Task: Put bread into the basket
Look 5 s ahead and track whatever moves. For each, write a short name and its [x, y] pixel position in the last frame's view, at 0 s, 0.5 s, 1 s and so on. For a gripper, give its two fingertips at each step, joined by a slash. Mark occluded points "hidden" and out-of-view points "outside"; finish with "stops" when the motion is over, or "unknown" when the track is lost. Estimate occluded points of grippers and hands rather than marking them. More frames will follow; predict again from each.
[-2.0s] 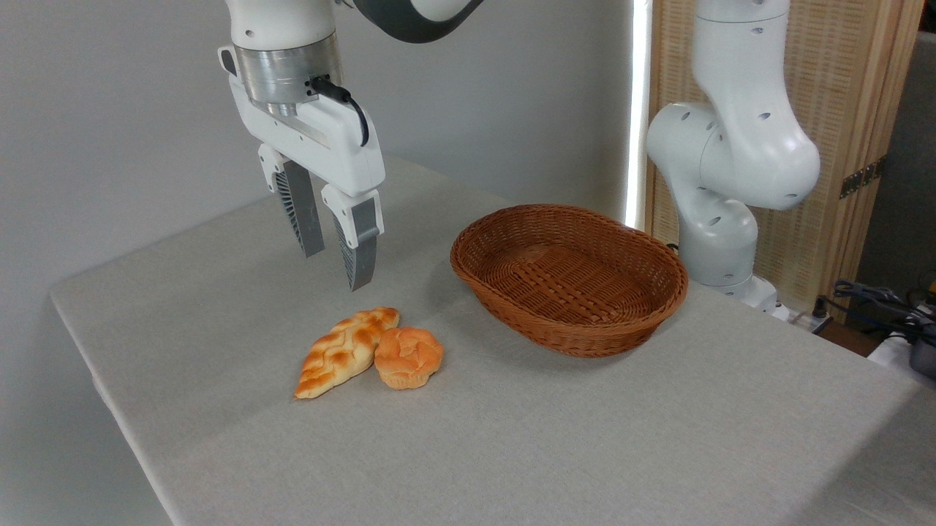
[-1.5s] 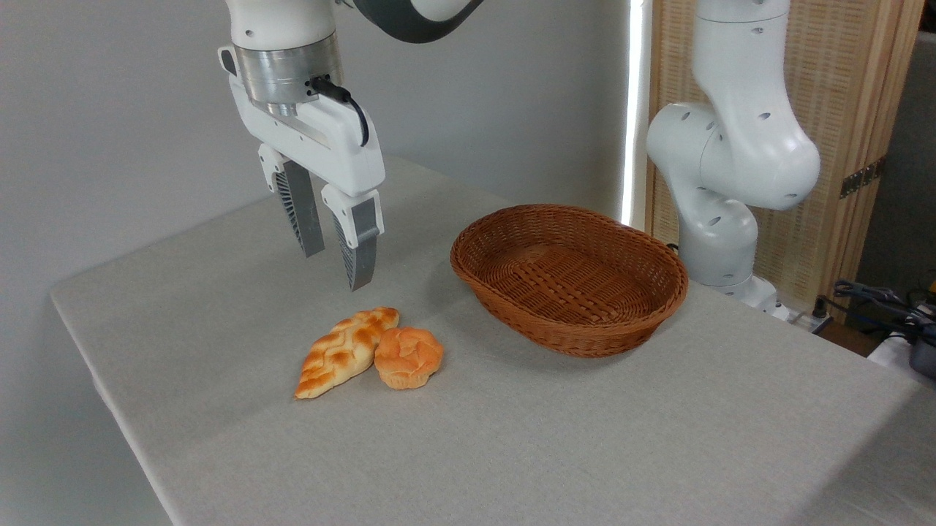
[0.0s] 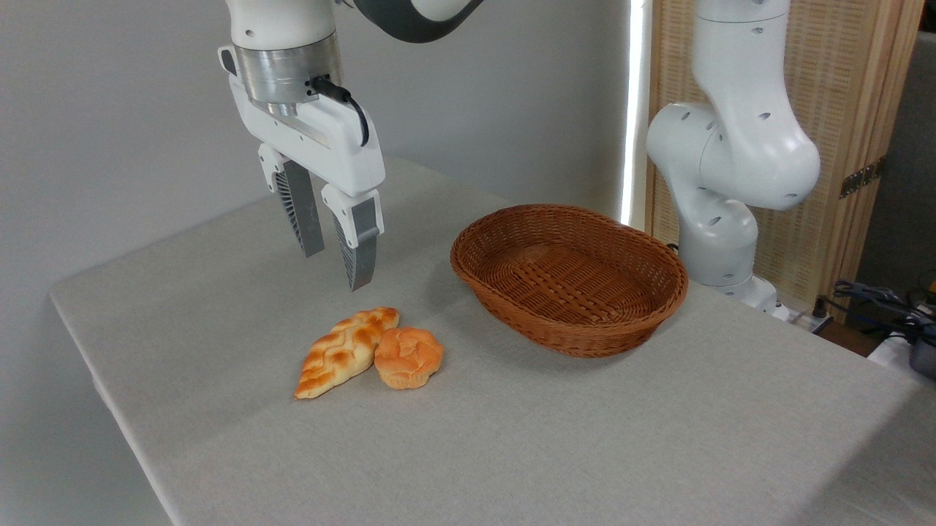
round orange muffin bread: [408, 358] [408, 358] [408, 358] [408, 358] [408, 358] [408, 358] [409, 358] [406, 357] [402, 318] [454, 243] [508, 234]
robot gripper: [310, 256]/[355, 289] [312, 256]/[357, 289] [363, 274]/[399, 309] [386, 319]/[417, 354] [391, 340]/[420, 375] [392, 345]/[421, 379] [393, 348]/[418, 374] [392, 347]/[412, 367] [389, 308]/[409, 323] [438, 234]/[460, 245] [493, 228]/[514, 240]

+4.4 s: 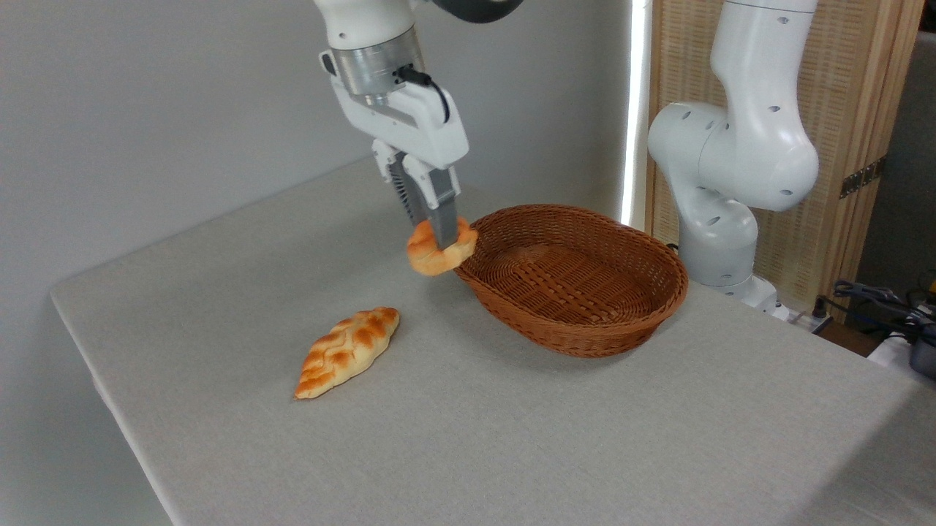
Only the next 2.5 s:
round orange muffin bread: [440, 245] [507, 234] [511, 233] [516, 239] [522, 247] [526, 254]
robot gripper: [424, 235]/[446, 247] [491, 228]/[513, 240] [497, 229]/[518, 241] [452, 231]/[480, 249] [394, 232]/[431, 259] [348, 234]/[392, 267]

